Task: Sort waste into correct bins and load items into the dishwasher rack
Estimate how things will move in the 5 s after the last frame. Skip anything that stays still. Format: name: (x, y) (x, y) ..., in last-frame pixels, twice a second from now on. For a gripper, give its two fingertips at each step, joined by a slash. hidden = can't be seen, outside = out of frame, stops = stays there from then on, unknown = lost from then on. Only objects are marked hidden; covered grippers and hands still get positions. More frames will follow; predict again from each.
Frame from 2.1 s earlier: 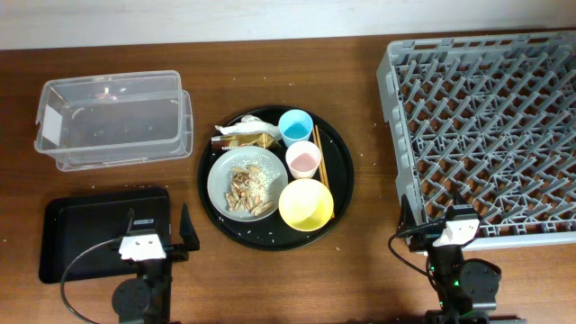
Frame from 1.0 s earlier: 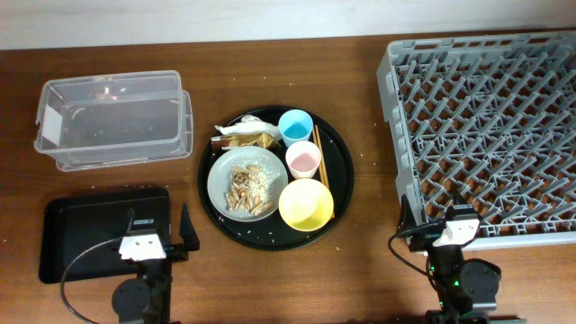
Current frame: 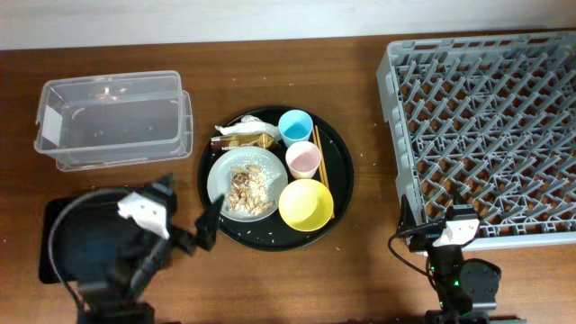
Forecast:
crumpled white napkin: (248, 129) (248, 129) (248, 129) (211, 106) (173, 84) (152, 126) stops
gold wrapper: (246, 141) (246, 141) (246, 141) (248, 145) (250, 149) (251, 150) (251, 150) (251, 150) (231, 147) (177, 109) (128, 120)
robot's left gripper: (175, 178)/(222, 200) (188, 136)/(231, 143) (232, 99)/(247, 102) (240, 128)/(257, 131) (228, 85)/(229, 85) (86, 96)/(126, 70) (233, 121)/(270, 136) (230, 144)/(257, 157) (241, 147)/(247, 150) (135, 80)/(135, 80) (122, 74)/(144, 40)

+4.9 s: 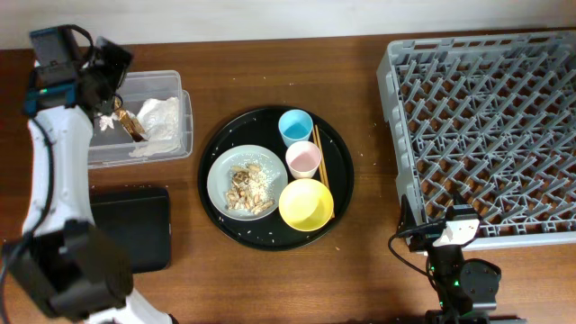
yellow bowl: (306, 204) (306, 204) (306, 204) (306, 204) (306, 204) (306, 204) (306, 204) (307, 205) (358, 178) (483, 108) (498, 107)
robot's left gripper: (112, 92)/(126, 53) (168, 150)/(208, 127) (128, 152)/(175, 128) (108, 158)/(158, 134) stops
robot's right gripper: (405, 196)/(452, 192) (405, 196)/(451, 192) (405, 196)/(451, 192) (399, 198)/(444, 191) (386, 215)/(391, 202) (335, 216)/(374, 203) (270, 214)/(309, 202) (275, 228)/(295, 219) (282, 217)/(283, 216) (494, 86)/(494, 86) (503, 88)/(503, 88)

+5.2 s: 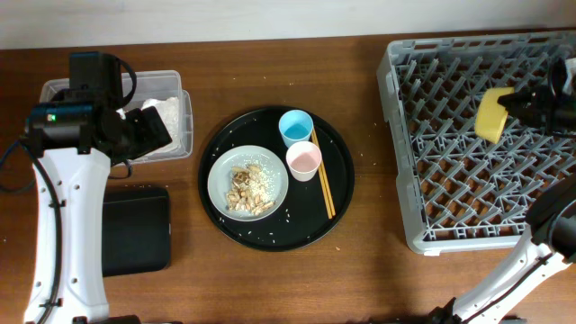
yellow bowl: (493, 114) (501, 130) (509, 146) (511, 152) stops
pink cup: (303, 160) (303, 160) (303, 160) (303, 160) (303, 161) (302, 163) (452, 60) (473, 60) (475, 64) (476, 68) (480, 81)
robot's right gripper: (499, 99)/(499, 99) (496, 99)/(496, 99) (554, 133)/(553, 140) (399, 134)/(436, 122) (283, 157)/(299, 152) (286, 171)/(292, 170) (428, 54)/(428, 54) (477, 59)/(477, 60) (491, 82)/(492, 82) (477, 72)/(477, 72) (480, 95)/(482, 97)

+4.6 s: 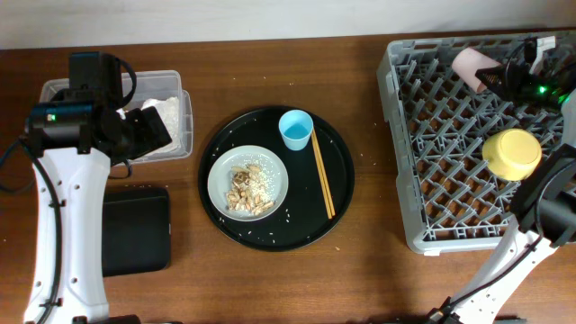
pink cup: (476, 69) (481, 84) (485, 99) (486, 103) stops
blue cup: (295, 129) (295, 129) (295, 129) (295, 129) (295, 129) (295, 129) (336, 113) (439, 69) (527, 67) (536, 87) (537, 107)
robot's right gripper: (476, 74)/(476, 74) (494, 102)/(497, 106) (497, 43)/(504, 45) (485, 87)/(488, 87) (474, 63)/(500, 76) (270, 118)/(304, 103) (273, 133)/(289, 130) (391, 55)/(391, 55) (563, 68)/(563, 68) (531, 93)/(531, 93) (546, 115)/(548, 119)

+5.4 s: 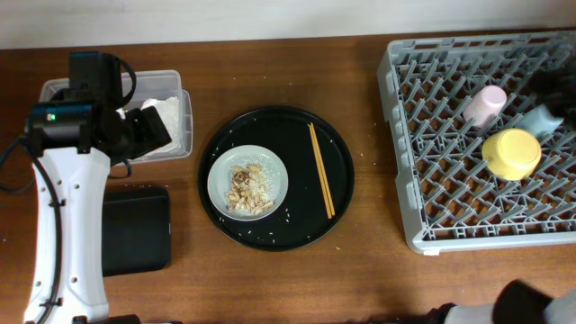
wooden chopstick: (323, 170) (323, 170) (323, 170) (324, 170) (325, 170) (324, 171) (332, 165) (370, 135) (400, 109) (410, 122) (411, 129)
robot's right gripper: (526, 81)/(552, 98) (308, 158)/(347, 152) (322, 158)/(338, 154) (319, 164)/(337, 160) (319, 169)/(325, 167) (327, 164)/(336, 162) (319, 163)/(329, 161) (320, 170)/(321, 170) (429, 97)/(430, 97) (373, 97)/(404, 98) (312, 158)/(326, 158)

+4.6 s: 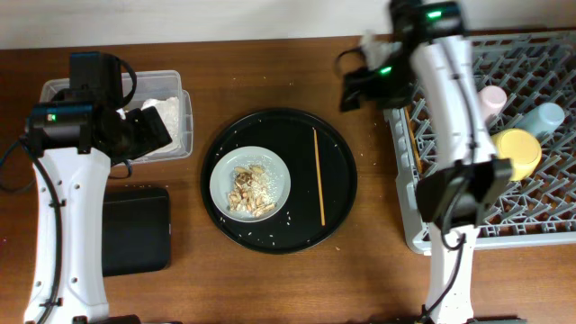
wooden chopstick: (320, 176) (320, 176) (320, 176) (341, 157) (363, 138) (426, 123) (412, 130) stops
robot's left gripper: (108, 159)/(158, 135) (108, 159)/(158, 135) (108, 159)/(158, 135) (108, 159)/(158, 135) (108, 159)/(158, 135) (108, 159)/(158, 135) (108, 158)/(157, 135) (108, 159)/(158, 135) (167, 163)/(205, 133) (251, 163)/(302, 160) (277, 184)/(306, 183)
robot's right gripper: (341, 109)/(375, 108) (313, 160)/(326, 160) (310, 160)/(324, 159) (311, 162)/(323, 161) (358, 114)/(358, 114) (414, 83)/(439, 83) (423, 99)/(473, 104) (491, 162)/(540, 188) stops

